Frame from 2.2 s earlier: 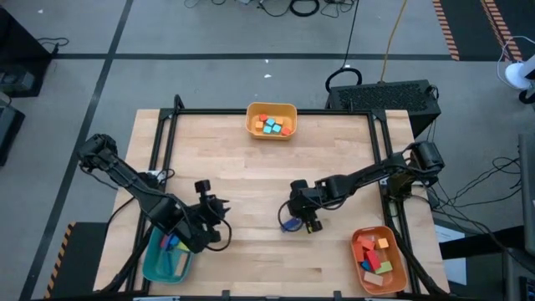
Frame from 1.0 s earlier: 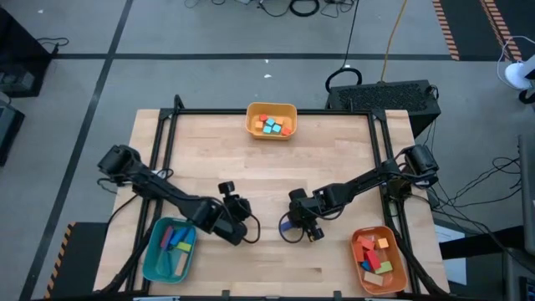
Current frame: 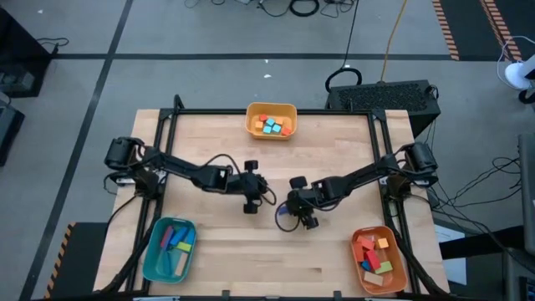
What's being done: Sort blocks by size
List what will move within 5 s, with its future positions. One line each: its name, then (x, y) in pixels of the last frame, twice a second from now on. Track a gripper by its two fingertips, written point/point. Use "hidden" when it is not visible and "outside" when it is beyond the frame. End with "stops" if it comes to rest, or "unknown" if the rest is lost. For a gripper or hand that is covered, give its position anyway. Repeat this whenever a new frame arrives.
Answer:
purple rectangular block: (287, 209) (290, 182) (289, 160) (284, 150) (282, 149) (280, 151) (278, 154) (277, 152) (274, 149) (271, 145) (253, 157)
robot's left gripper: (268, 184)/(268, 190) (270, 161)/(270, 166) (274, 144)/(274, 149) (274, 148)/(274, 153) (273, 143)/(273, 158) (275, 145)/(274, 160) (274, 143)/(274, 158) (275, 148)/(274, 161) (274, 151)/(274, 157) (269, 144)/(271, 149) (253, 151)/(255, 156)
robot's right gripper: (295, 209)/(294, 205) (296, 182)/(296, 178) (296, 162)/(296, 157) (285, 153)/(286, 148) (286, 153)/(286, 149) (284, 154)/(284, 149) (283, 157)/(283, 152) (282, 156)/(282, 151) (282, 156)/(282, 152) (287, 148)/(290, 140) (295, 155)/(297, 148)

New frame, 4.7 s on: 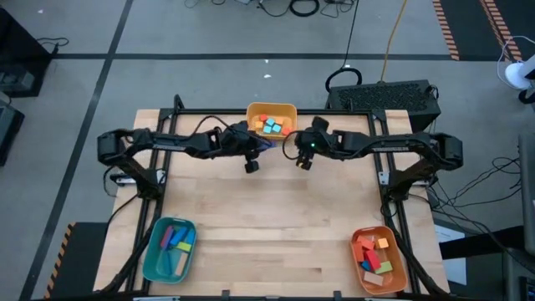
purple rectangular block: (266, 146) (245, 165) (217, 203) hidden hidden hidden hidden hidden hidden (178, 237) (178, 237)
robot's left gripper: (264, 143)/(265, 149) (243, 161)/(246, 167) (216, 201)/(219, 206) (183, 240)/(184, 247) (176, 240)/(177, 246) (173, 238)/(177, 247) (182, 237)/(185, 246) (216, 203)/(220, 213) (240, 194)/(246, 203) (258, 199)/(262, 209) (255, 201)/(260, 211)
robot's right gripper: (296, 145)/(299, 137) (293, 161)/(295, 154) (290, 166)/(292, 159) (289, 171)/(291, 164) (288, 186)/(290, 178) (287, 195)/(289, 187) (287, 188)/(289, 181) (281, 201)/(282, 192) (279, 218)/(279, 209) (277, 215)/(277, 206) (292, 211)/(293, 202)

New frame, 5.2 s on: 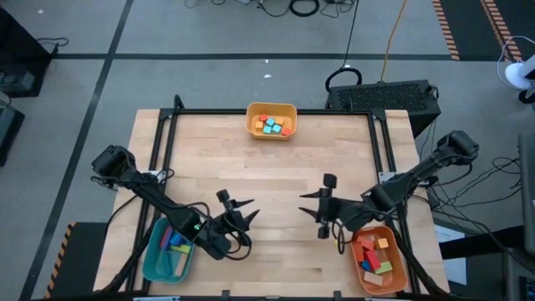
robot's left gripper: (255, 200)/(260, 210) (246, 190)/(250, 200) (243, 186)/(247, 195) (253, 184)/(254, 188) (243, 167)/(244, 168) (238, 165)/(238, 165) (229, 160)/(229, 160) (219, 159)/(219, 159) (215, 166)/(215, 166) (210, 171)/(210, 171) (210, 177)/(210, 178)
robot's right gripper: (299, 207)/(300, 198) (314, 197)/(316, 187) (331, 186)/(333, 177) (330, 188)/(331, 180) (326, 179)/(327, 172) (325, 170)/(325, 169) (327, 165)/(327, 165) (335, 165)/(335, 165) (340, 165)/(340, 165) stops

